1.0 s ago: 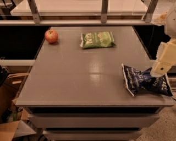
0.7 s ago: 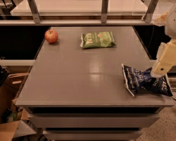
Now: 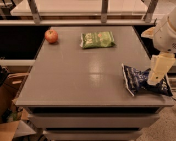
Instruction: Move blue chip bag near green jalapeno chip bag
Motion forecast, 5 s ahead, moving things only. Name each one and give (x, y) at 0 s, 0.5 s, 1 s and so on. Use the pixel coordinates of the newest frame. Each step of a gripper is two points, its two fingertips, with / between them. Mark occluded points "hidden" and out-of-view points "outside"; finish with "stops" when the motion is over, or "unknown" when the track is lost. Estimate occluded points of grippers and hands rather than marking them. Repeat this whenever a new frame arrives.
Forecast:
blue chip bag: (146, 81) (146, 81) (146, 81) (147, 78) (149, 75) (150, 69) (151, 62) (149, 54) (141, 44) (135, 37) (132, 34)
robot gripper: (151, 83)/(142, 36) (150, 86)/(139, 46) (148, 89)/(136, 56) (147, 83)/(140, 67) (148, 78)/(145, 66) (149, 71)/(146, 59) (150, 64)/(147, 52) (148, 56)/(145, 45) (140, 45)/(137, 35) (134, 38)/(132, 28) (131, 36)/(129, 26)

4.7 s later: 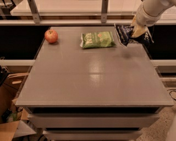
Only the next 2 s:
blue chip bag: (133, 35) (131, 34) (130, 35) (129, 38) (129, 38)
robot gripper: (132, 37)/(131, 27) (130, 35)/(129, 26) (128, 36)/(127, 25) (128, 39)/(127, 21) (131, 45)/(128, 11)

